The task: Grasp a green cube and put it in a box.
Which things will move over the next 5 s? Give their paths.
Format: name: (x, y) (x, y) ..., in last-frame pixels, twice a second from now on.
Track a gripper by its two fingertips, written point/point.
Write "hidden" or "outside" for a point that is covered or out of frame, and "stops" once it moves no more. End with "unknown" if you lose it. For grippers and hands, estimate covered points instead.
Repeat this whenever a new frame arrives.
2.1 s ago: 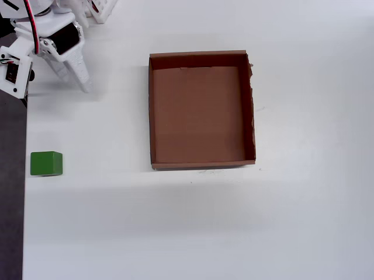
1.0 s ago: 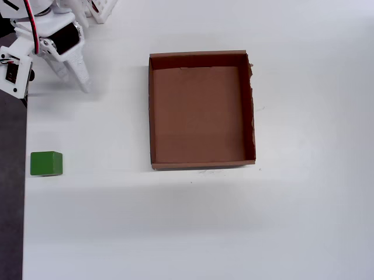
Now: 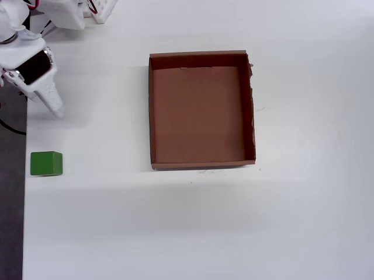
green cube: (46, 163) (46, 163) (46, 163) (46, 163) (47, 164) (46, 164) (47, 162) (51, 157) (94, 137) hidden (198, 116)
white robot gripper: (61, 117)/(37, 103) (59, 143)/(39, 131) (59, 161)/(40, 152) (68, 158)/(44, 158) (68, 159)/(44, 159) (65, 162)/(42, 161) (64, 161)/(41, 160) (67, 156)/(44, 155) (110, 134)/(85, 136) (174, 99)/(149, 106) (207, 100)/(181, 109)

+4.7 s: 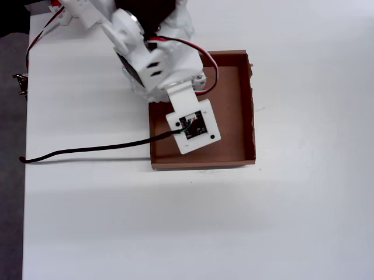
white robot gripper: (199, 85)/(175, 94) (212, 110)/(186, 119) (134, 120)/(108, 115) (78, 103)/(55, 90) (77, 90)/(55, 76) stops

